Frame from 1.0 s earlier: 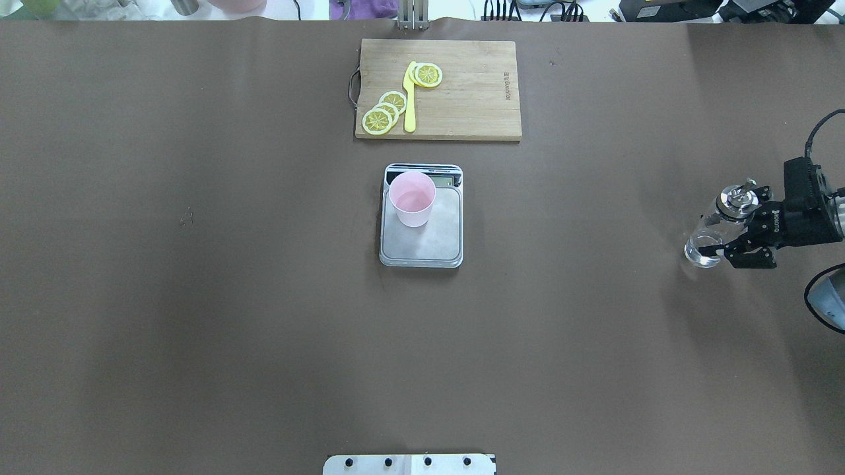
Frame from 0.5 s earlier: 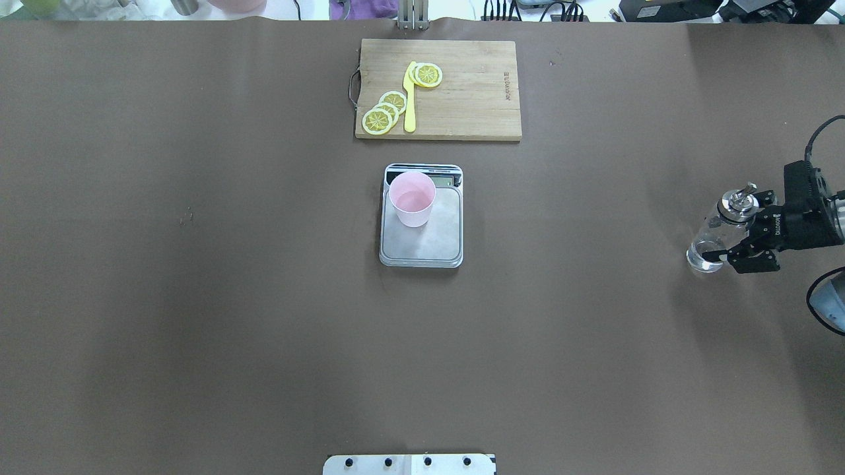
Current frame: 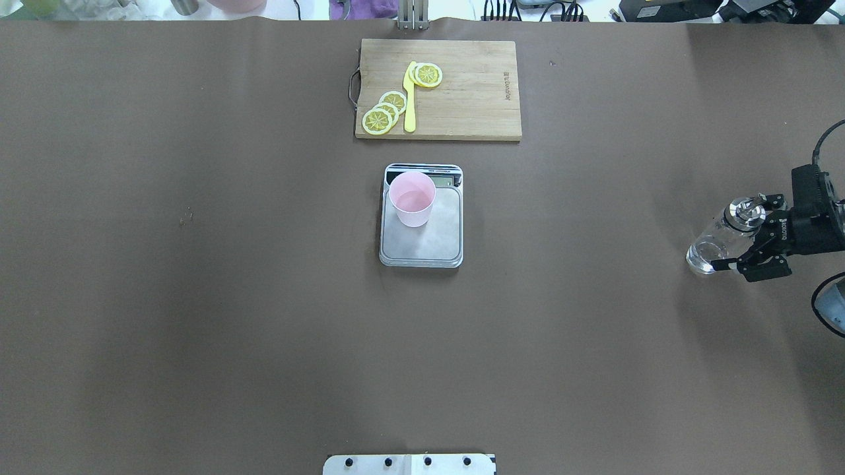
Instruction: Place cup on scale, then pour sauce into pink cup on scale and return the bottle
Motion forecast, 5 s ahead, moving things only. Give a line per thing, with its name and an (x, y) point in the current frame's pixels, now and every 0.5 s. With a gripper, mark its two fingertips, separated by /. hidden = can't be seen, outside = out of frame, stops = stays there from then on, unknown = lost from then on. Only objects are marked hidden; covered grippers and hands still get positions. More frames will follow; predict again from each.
robot's right gripper: (711, 266)/(713, 226) (746, 281)/(747, 240) (806, 288)/(807, 247) (831, 279)/(838, 247) outside outside outside outside outside outside outside

